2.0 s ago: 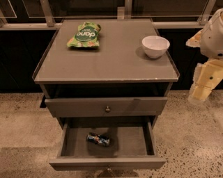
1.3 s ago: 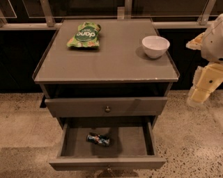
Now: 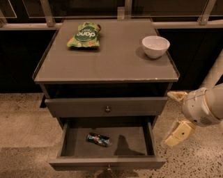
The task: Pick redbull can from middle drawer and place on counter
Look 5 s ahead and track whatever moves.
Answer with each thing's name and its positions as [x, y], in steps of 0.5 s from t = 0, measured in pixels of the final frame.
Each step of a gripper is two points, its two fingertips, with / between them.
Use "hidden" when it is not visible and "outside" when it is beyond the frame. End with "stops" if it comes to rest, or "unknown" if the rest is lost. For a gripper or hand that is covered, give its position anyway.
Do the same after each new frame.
robot gripper: [168, 94]/[164, 145] [164, 111]/[153, 163] [157, 126]/[144, 175] [153, 134]/[139, 177] [151, 136]/[133, 177] [148, 134]/[128, 170] [145, 134]/[125, 169] [133, 130]/[115, 163] [121, 126]/[104, 158] [119, 126]/[103, 157] [113, 122]/[99, 151]

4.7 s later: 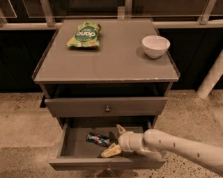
robot gripper: [117, 125]/[101, 155] [112, 120]/[97, 149] [108, 118]/[94, 146] [106, 120]/[92, 147] [106, 125]/[90, 152] [107, 128]/[90, 154] [106, 130]/[91, 153] [104, 132]/[92, 150] [100, 136]/[94, 145] [100, 136]/[94, 145] [101, 134]/[96, 144]

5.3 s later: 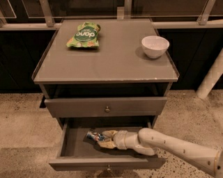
redbull can: [98, 137] [114, 135] [119, 131] [120, 125] [121, 119] [118, 108] [117, 104] [117, 90] [112, 72] [106, 61] [103, 57]
robot gripper: [102, 133]/[98, 143] [118, 130]/[113, 141] [124, 126]/[119, 137] [125, 119]/[119, 132] [126, 113]/[120, 127] [124, 101]/[118, 116] [124, 97]/[117, 113] [123, 83]/[116, 99] [118, 64]/[113, 81] [113, 53]/[108, 69] [110, 50]/[105, 65]

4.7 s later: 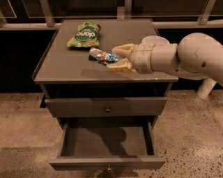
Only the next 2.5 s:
redbull can: [105, 58] [103, 57] [102, 58] [102, 58] [102, 58] [104, 64]
robot gripper: [112, 50]/[107, 66] [109, 49]/[104, 64] [109, 50]/[104, 64] [108, 50]/[104, 64] [108, 51]/[103, 65] [114, 43]/[103, 74]

